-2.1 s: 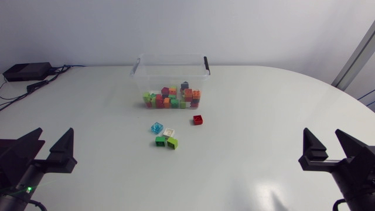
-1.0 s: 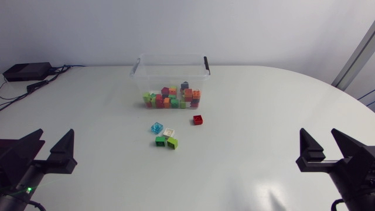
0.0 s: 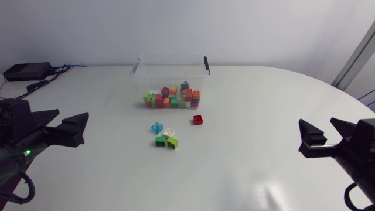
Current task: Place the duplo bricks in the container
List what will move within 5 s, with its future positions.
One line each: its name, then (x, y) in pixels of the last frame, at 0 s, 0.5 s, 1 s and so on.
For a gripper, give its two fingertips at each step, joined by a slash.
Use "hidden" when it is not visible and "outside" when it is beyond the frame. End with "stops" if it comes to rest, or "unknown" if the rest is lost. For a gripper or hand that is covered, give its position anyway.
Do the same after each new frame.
robot's left gripper: (62, 114)/(92, 118) (93, 115)/(120, 121) (123, 118)/(143, 128) (138, 113)/(155, 124) (144, 119)/(159, 129) (147, 122)/(160, 132) (148, 119)/(162, 129) (150, 124)/(164, 135) (150, 122)/(164, 133) (149, 124)/(162, 134) (150, 127)/(162, 137)
robot's right gripper: (295, 123)/(328, 122) (280, 122)/(310, 119) (265, 129)/(292, 124) (246, 136)/(270, 130) (227, 135)/(249, 127) (223, 136)/(244, 127) (222, 138)/(242, 129) (221, 138)/(241, 130) stops

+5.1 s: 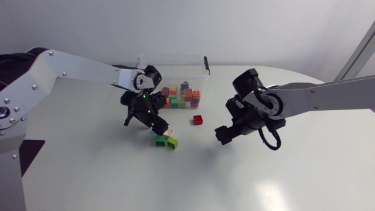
translucent blue duplo brick: (157, 132) (158, 133) (159, 132) hidden hidden hidden hidden hidden (156, 74) (162, 94) (162, 94)
red duplo brick: (198, 120) (198, 120) (198, 120) (198, 120) (198, 120) (198, 120) (197, 120) (201, 121) (207, 113) (208, 87) (199, 56)
robot's left gripper: (150, 128)/(162, 138) (156, 132)/(164, 138) (156, 132)/(161, 137) (151, 106)/(157, 110) (148, 87)/(155, 90) (149, 73)/(156, 76) (147, 67)/(154, 69) (150, 64)/(157, 66) (149, 57)/(165, 61) (140, 50)/(160, 55) (122, 61)/(142, 72)
robot's right gripper: (220, 141)/(240, 132) (220, 142)/(240, 133) (209, 135)/(228, 125) (195, 122)/(213, 116) (191, 122)/(208, 117) (191, 123)/(206, 120) (192, 124)/(202, 121) (197, 129)/(205, 127) (202, 118)/(210, 116) (204, 92)/(213, 90) (193, 50)/(203, 49)

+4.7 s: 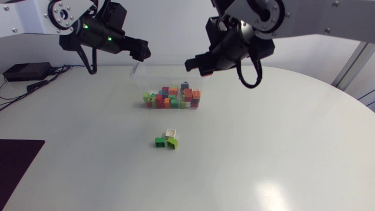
red duplo brick: (206, 72) (194, 45) (186, 46) (180, 47) hidden (167, 92) stops
robot's left gripper: (130, 51)/(152, 58) (122, 71)/(141, 83) (122, 93)/(139, 107) (122, 98)/(138, 112) (123, 104)/(138, 118) (124, 106)/(139, 121) (136, 114)/(147, 133) (148, 123)/(153, 144) (157, 132)/(159, 153) (161, 136)/(163, 153) (162, 142)/(162, 147)
robot's right gripper: (201, 75)/(210, 73) (188, 48)/(198, 46) (181, 48)/(190, 47) (175, 50)/(184, 48) (167, 52)/(175, 50) (160, 52)/(181, 48) (180, 54)/(205, 47) (197, 92)/(222, 81) (200, 131)/(222, 114) (193, 147)/(213, 129) (184, 156)/(202, 138)

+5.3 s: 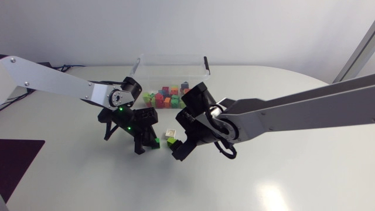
dark green duplo brick: (155, 143) (147, 124) (139, 107) (136, 97) (137, 82) (138, 65) (144, 57) (154, 53) (164, 79) (165, 86) (165, 86)
lime green duplo brick: (172, 143) (172, 143) (172, 143) (173, 144) (173, 144) hidden hidden hidden hidden (192, 60) (186, 58)
robot's left gripper: (157, 144)/(157, 149) (146, 122)/(147, 127) (141, 107)/(142, 111) (137, 97)/(140, 101) (138, 86)/(141, 90) (138, 67)/(142, 71) (145, 56)/(149, 59) (155, 53)/(160, 55) (150, 44)/(166, 51) (135, 37)/(155, 50) (140, 73)/(154, 90)
robot's right gripper: (175, 151)/(193, 134) (170, 150)/(186, 135) (169, 152)/(184, 137) (169, 149)/(180, 137) (170, 149)/(177, 142) (172, 149)/(176, 145) (179, 134)/(183, 130) (185, 121)/(190, 116) (193, 109)/(198, 106) (194, 67)/(199, 64) (181, 59)/(187, 57)

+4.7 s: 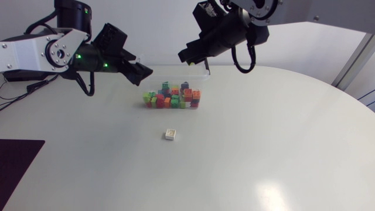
lime green duplo brick: (192, 60) (182, 56) (175, 55) (176, 69) (176, 84) (176, 95) stops
robot's left gripper: (137, 59)/(154, 74) (141, 78)/(155, 96) (144, 88)/(154, 108) (145, 95)/(154, 116) (148, 103)/(156, 124) (155, 114)/(159, 136) (165, 117)/(164, 138) (170, 119)/(166, 139) (172, 122)/(167, 140) (173, 128)/(169, 143) (172, 132)/(170, 139)
robot's right gripper: (188, 63)/(193, 60) (179, 58)/(184, 56) (173, 56)/(178, 54) (174, 55)/(179, 53) (167, 59)/(180, 54) (167, 52)/(187, 44) (183, 67)/(205, 55) (202, 100)/(223, 84) (215, 123)/(235, 106) (227, 127)/(248, 108) (246, 118)/(273, 100)

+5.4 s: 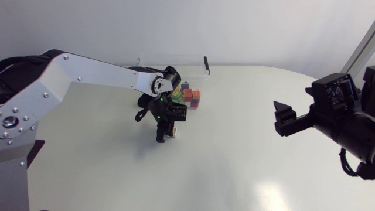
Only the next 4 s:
white duplo brick: (172, 132) (174, 122) (174, 100) (174, 68) (174, 43) (173, 57) (165, 95) stops
robot's left gripper: (172, 131)/(171, 138) (172, 124)/(172, 131) (172, 101)/(173, 108) (171, 68)/(174, 76) (169, 42)/(174, 47) (167, 49)/(174, 55) (149, 39)/(168, 51) (110, 21)/(136, 33) (77, 26)/(109, 39)
robot's right gripper: (270, 106)/(304, 93) (290, 107)/(327, 97) (303, 109)/(345, 102) (310, 117)/(354, 112) (314, 123)/(360, 118) (314, 125)/(358, 121) (315, 127)/(360, 123) (314, 127)/(358, 125) (314, 127)/(358, 125)

